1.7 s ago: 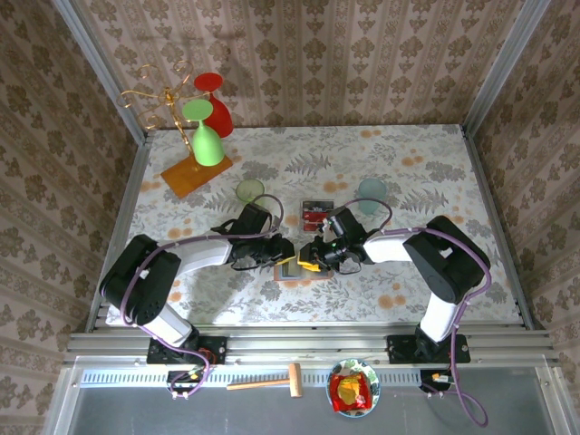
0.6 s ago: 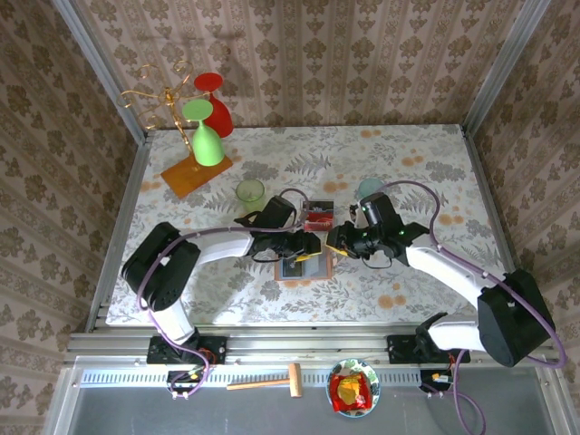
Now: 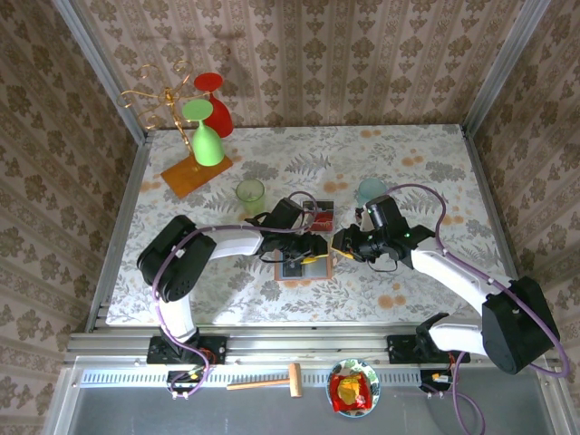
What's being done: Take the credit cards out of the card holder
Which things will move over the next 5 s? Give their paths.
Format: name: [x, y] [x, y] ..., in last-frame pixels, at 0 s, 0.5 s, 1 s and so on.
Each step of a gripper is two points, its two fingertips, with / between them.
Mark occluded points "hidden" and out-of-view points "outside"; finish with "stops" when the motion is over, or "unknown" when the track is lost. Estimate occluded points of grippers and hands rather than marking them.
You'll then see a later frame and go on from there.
robot's left gripper: [318, 257]/[328, 253] [318, 257]/[328, 253] [311, 250]/[320, 246] [289, 258]/[297, 254] [283, 266]/[288, 264] [282, 268]/[287, 266] stops
robot's right gripper: [332, 245]/[339, 249] [332, 245]/[338, 249] [325, 248]/[332, 252] [303, 251]/[309, 254] [297, 258]/[303, 260] stops

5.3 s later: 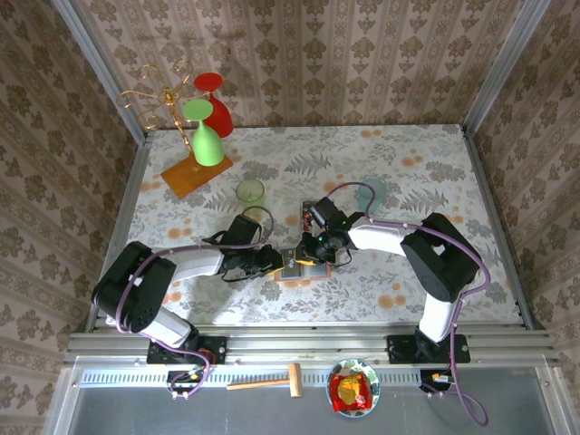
robot's right gripper: [297, 260]/[301, 261] [298, 259]/[302, 260] [296, 259]/[300, 260] [297, 259]/[302, 261] [299, 258]/[305, 260] [299, 254]/[305, 256] [305, 256]/[311, 258] [303, 257]/[309, 259] [303, 259]/[309, 261] [304, 260]/[307, 262] [309, 258]/[311, 259]

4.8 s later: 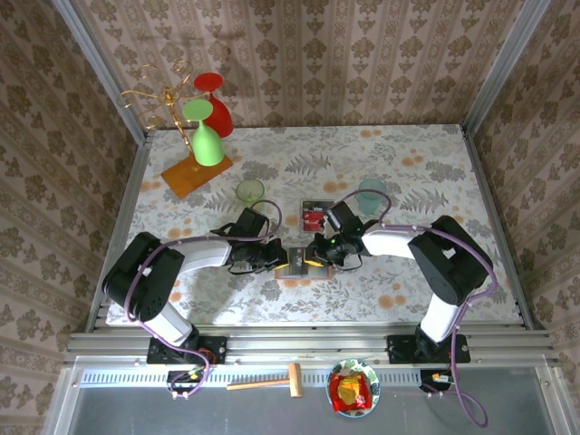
black credit card: [299, 261] [303, 259] [307, 258] [313, 254] [321, 248] [326, 254] [326, 252] [323, 236] [321, 216] [318, 201] [319, 200]
robot's left gripper: [287, 263]/[288, 262] [287, 263]/[288, 262] [289, 264]/[289, 264] [287, 264]/[289, 263] [286, 260]/[288, 259] [284, 259]/[286, 258] [279, 264]/[282, 262] [279, 263]/[282, 262] [275, 261]/[278, 260] stops
robot's right gripper: [306, 259]/[308, 260] [313, 257]/[315, 258] [316, 255]/[316, 255] [316, 247]/[316, 247] [324, 243]/[324, 243] [328, 252]/[328, 251] [327, 248]/[327, 247] [322, 236]/[322, 235] [321, 215]/[321, 214] [319, 197]/[319, 196] [321, 196]/[321, 195]

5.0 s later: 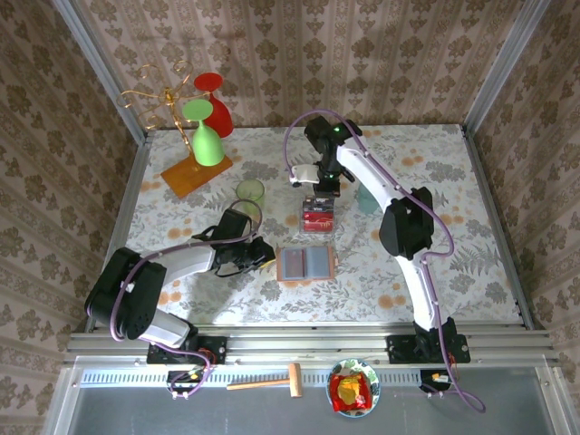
robot's right gripper: [321, 196]/[321, 195] [320, 201]/[320, 199] [319, 202]/[319, 198] [316, 200]/[321, 195] [314, 215]/[319, 215] [300, 240]/[305, 240] [298, 251]/[302, 252] [293, 260]/[299, 260] [293, 263]/[300, 264] [293, 264]/[301, 265] [297, 264]/[305, 265]

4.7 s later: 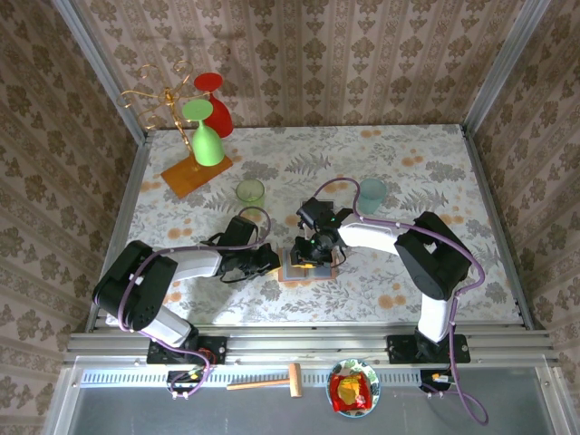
robot's left gripper: [279, 266]/[280, 265] [279, 265]/[280, 265] [279, 266]/[280, 265] [283, 258]/[287, 255] [291, 261]/[297, 258] [294, 261]/[298, 258] [298, 256]/[301, 254] [307, 249]/[312, 246] [316, 253]/[324, 249] [318, 253]/[327, 249] [302, 253]/[310, 248]
robot's right gripper: [294, 264]/[302, 265] [299, 265]/[306, 266] [303, 265]/[310, 267] [303, 263]/[309, 266] [303, 262]/[309, 265] [303, 262]/[309, 264] [303, 259]/[309, 262] [318, 248]/[324, 251] [331, 243]/[339, 246] [333, 247]/[341, 250] [318, 254]/[325, 258]

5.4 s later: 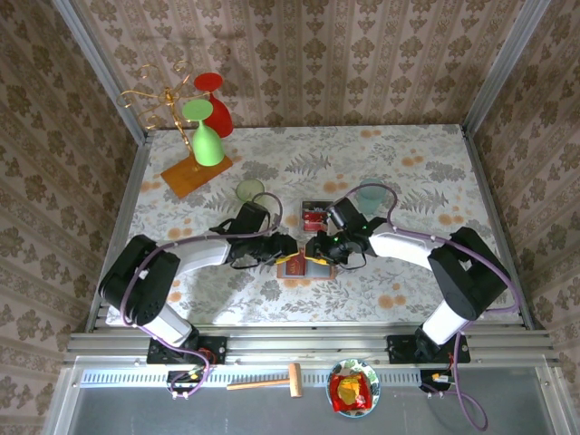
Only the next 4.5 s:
robot's left gripper: [290, 256]/[298, 251] [284, 262]/[293, 258] [287, 266]/[295, 262] stops

